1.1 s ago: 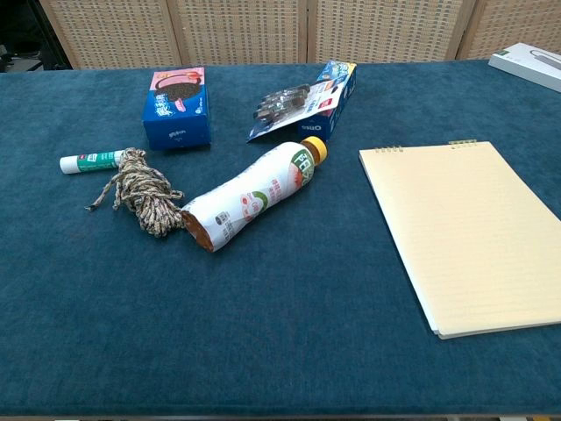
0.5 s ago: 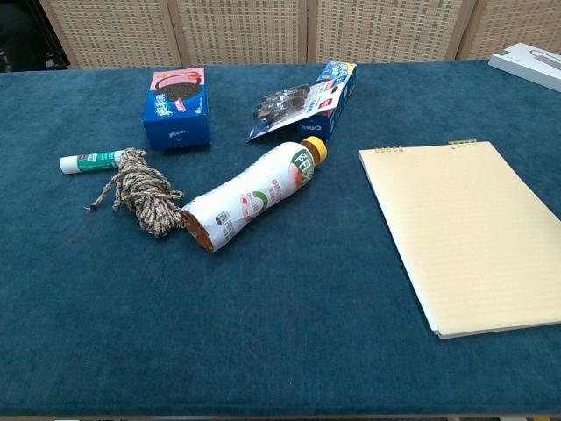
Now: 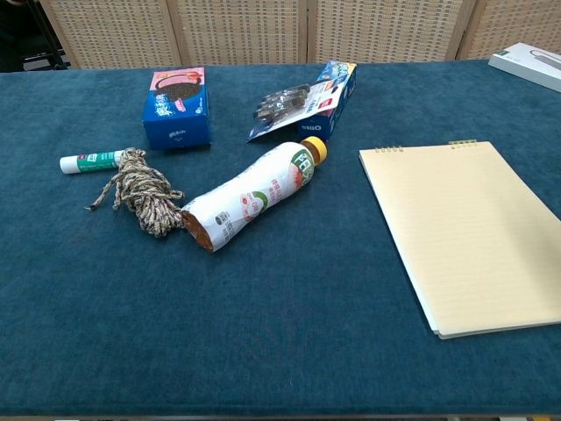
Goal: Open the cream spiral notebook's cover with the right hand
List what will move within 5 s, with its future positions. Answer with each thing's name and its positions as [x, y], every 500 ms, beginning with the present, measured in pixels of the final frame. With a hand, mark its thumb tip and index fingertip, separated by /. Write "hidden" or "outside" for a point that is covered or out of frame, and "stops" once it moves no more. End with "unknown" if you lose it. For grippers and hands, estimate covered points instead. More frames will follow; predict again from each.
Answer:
cream spiral notebook: [474, 236] [474, 236] [474, 236] [474, 236] [470, 232] [462, 223] [458, 219] [457, 218] [456, 217] [455, 216] [459, 239]
right robot hand: outside [559, 276]/[556, 237] [559, 301]/[540, 261] [559, 303]/[532, 262] [558, 299]/[529, 260] [549, 290]/[529, 254] [542, 270]/[525, 235] [535, 255]/[518, 219] [523, 248]/[500, 211] [512, 227]/[490, 210] [523, 240]/[500, 240]

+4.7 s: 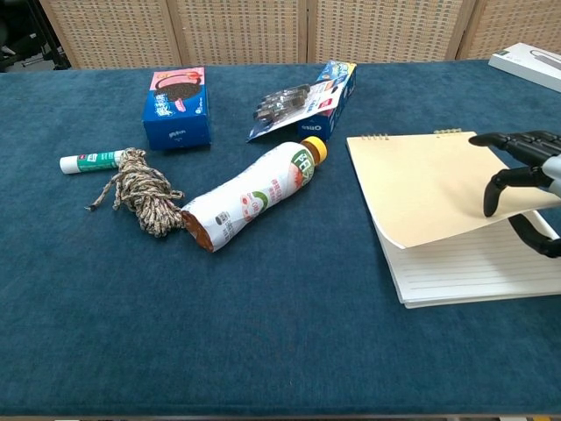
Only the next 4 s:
cream spiral notebook: [454, 217] [463, 254] [467, 292] [462, 319] [458, 317] [451, 275] [440, 245] [441, 263] [442, 268]
right robot hand: [510, 216]/[488, 214] [532, 257]/[509, 257] [548, 307]/[524, 307] [556, 360]/[532, 357] [539, 301]/[516, 292] [483, 128]/[461, 111] [439, 55]/[435, 42] [433, 65]/[453, 53] [447, 65]/[469, 54]

